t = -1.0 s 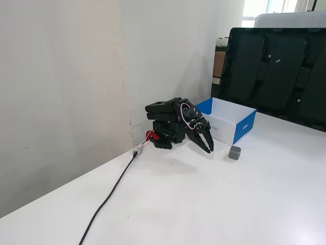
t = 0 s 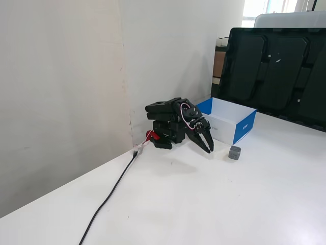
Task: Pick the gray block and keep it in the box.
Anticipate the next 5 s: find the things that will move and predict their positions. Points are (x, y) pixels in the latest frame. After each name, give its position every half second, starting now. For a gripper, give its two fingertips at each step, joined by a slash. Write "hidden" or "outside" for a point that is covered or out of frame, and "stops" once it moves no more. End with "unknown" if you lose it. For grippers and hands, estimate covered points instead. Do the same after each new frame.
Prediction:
gray block: (234, 153) (234, 153) (234, 153) (234, 153) (234, 153) (235, 151) (237, 144) (231, 103) (223, 104) (216, 114) hidden
black robot gripper: (209, 153)/(212, 151) (212, 134)/(215, 131) (215, 115)/(218, 112) (218, 123)/(225, 121) (220, 138)/(234, 137) (223, 149)/(241, 149) (229, 147)/(243, 147) (227, 109)/(237, 103) (222, 102)/(229, 91) (219, 109)/(226, 97) (227, 135)/(231, 133)

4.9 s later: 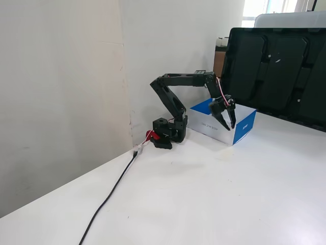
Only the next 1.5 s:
black robot gripper: (229, 130)/(233, 128) (220, 156)/(223, 155) (214, 158)/(218, 156) (214, 152)/(218, 150)

